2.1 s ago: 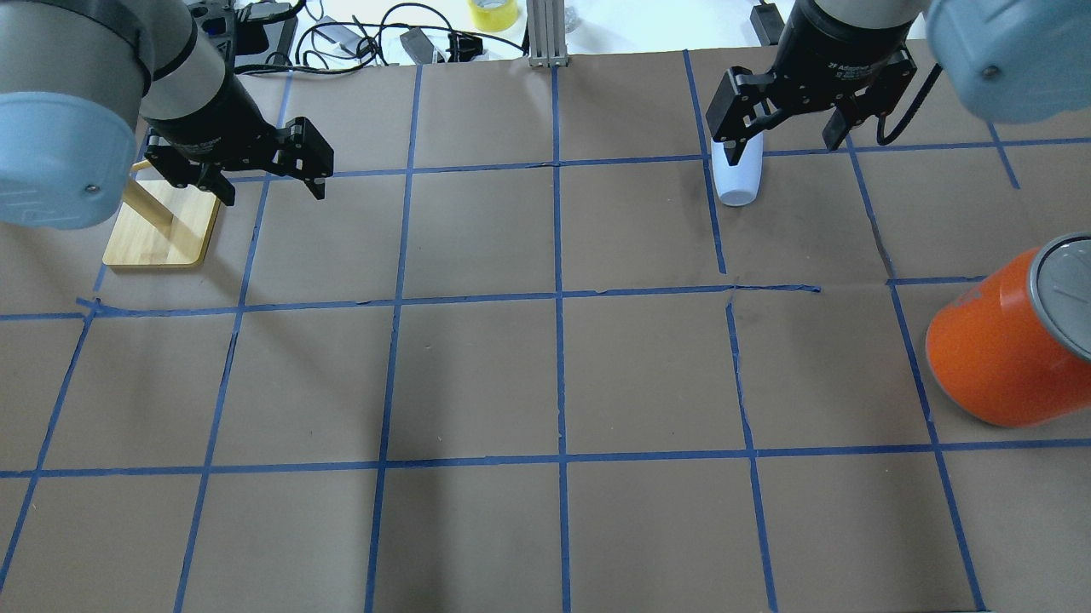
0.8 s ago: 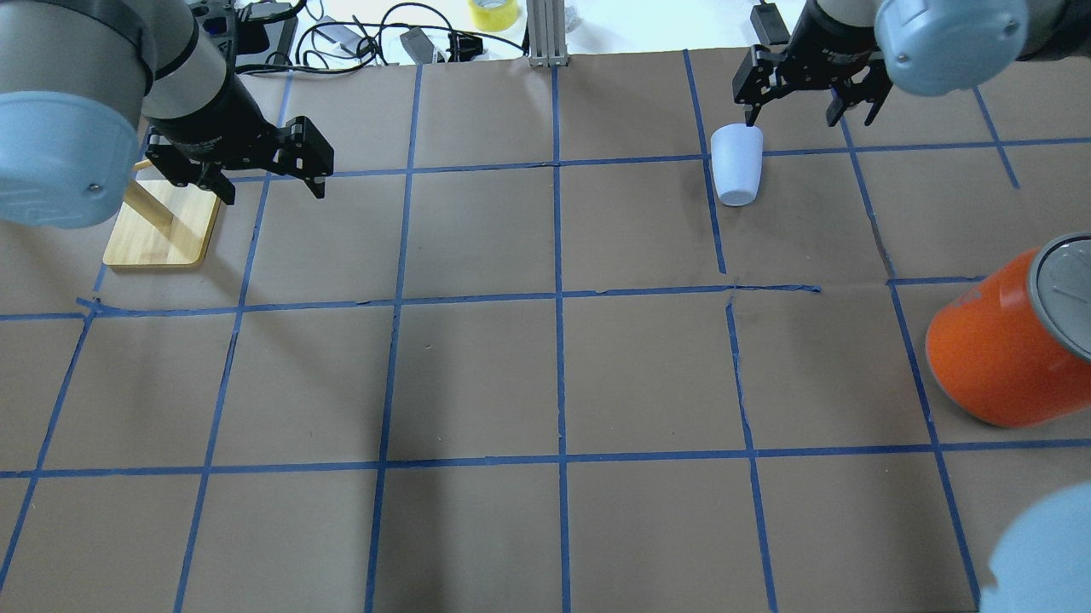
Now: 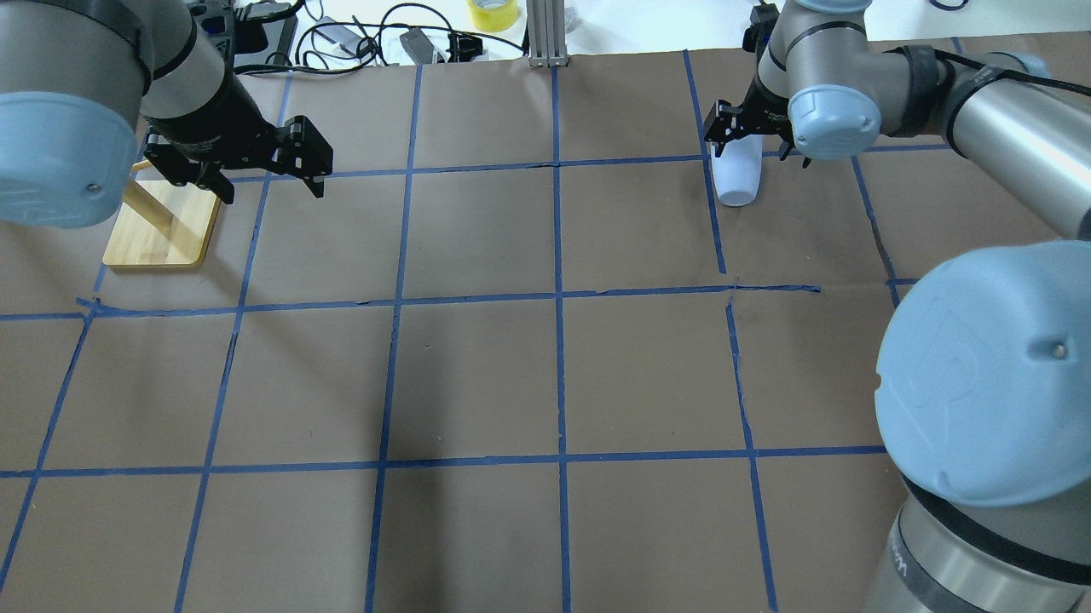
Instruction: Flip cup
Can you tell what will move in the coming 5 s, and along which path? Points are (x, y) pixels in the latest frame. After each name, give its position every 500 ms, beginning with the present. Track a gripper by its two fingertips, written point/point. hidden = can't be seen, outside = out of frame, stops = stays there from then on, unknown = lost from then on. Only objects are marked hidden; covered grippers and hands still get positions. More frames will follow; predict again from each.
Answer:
pale blue cup: (736, 165) (736, 165) (736, 165) (736, 165) (736, 165) (736, 160) (699, 155) (611, 189) (552, 226) (526, 260) (523, 268)
robot's left gripper: (235, 197)/(317, 190) (234, 196)/(317, 190) (234, 196)/(316, 189) (235, 197)/(317, 190) (234, 196)/(317, 190) (234, 196)/(317, 190) (231, 193)/(315, 187) (219, 194)/(305, 187) (200, 192)/(287, 187) stops
robot's right gripper: (721, 150)/(779, 153) (716, 156)/(772, 159) (713, 156)/(768, 160) (712, 155)/(766, 159) (711, 153)/(764, 156) (713, 148)/(760, 149) (650, 153)/(694, 133) (550, 212)/(579, 176) (524, 264)/(532, 218) (513, 280)/(516, 234) (512, 287)/(515, 239)

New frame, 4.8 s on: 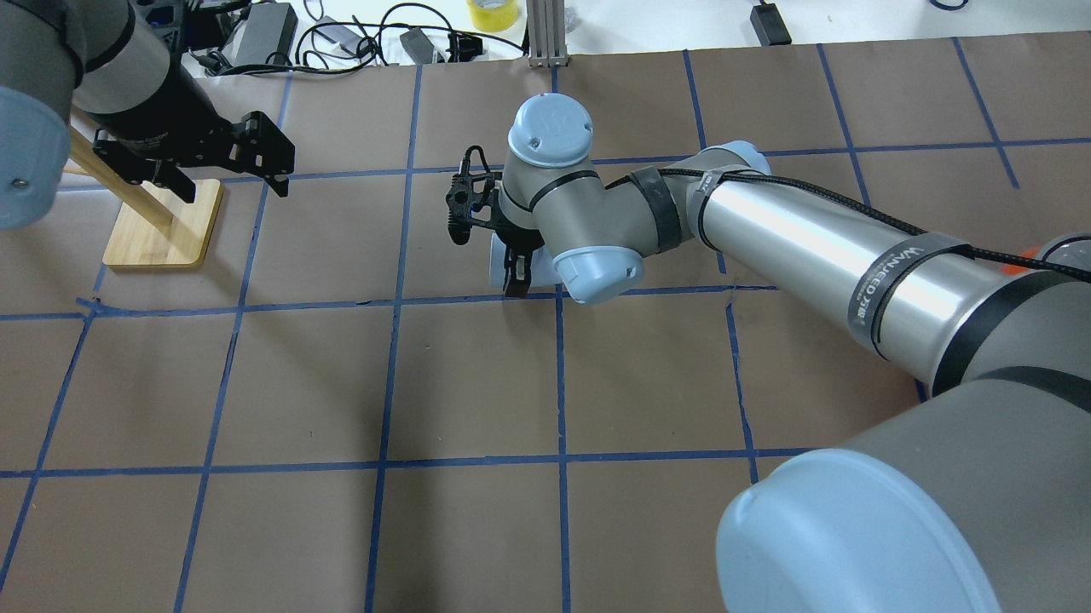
pale blue cup: (523, 267) (523, 270) (523, 271) (523, 271) (523, 271) (523, 271) (523, 271) (515, 262) (492, 234) (442, 195) (350, 164)
robot's left gripper: (197, 196)/(282, 190) (199, 199)/(285, 192) (211, 202)/(293, 194) (304, 207)/(371, 187) (405, 222)/(456, 193) (456, 255)/(502, 227) (480, 269)/(524, 242) (511, 263)/(528, 251) (515, 219)/(517, 217) (460, 170)/(463, 168) (355, 138)/(359, 137)
robot's right gripper: (512, 286)/(514, 240) (513, 285)/(516, 231) (538, 250)/(547, 190) (653, 213)/(677, 151) (742, 187)/(797, 132) (768, 169)/(855, 137) (754, 155)/(849, 148) stops

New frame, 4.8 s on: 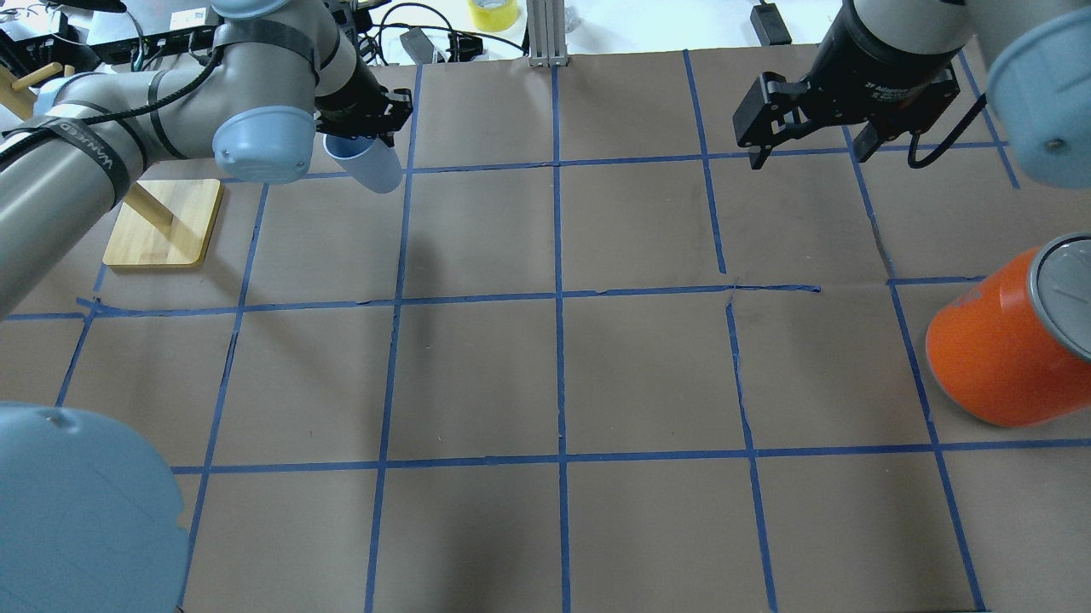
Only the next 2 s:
pale blue cup: (365, 160) (319, 174) (316, 181) (319, 188) (322, 194)
robot's left gripper: (387, 142)/(390, 141) (330, 158)/(333, 157) (331, 178)/(335, 177) (303, 174)/(347, 168) (238, 155)/(314, 145)

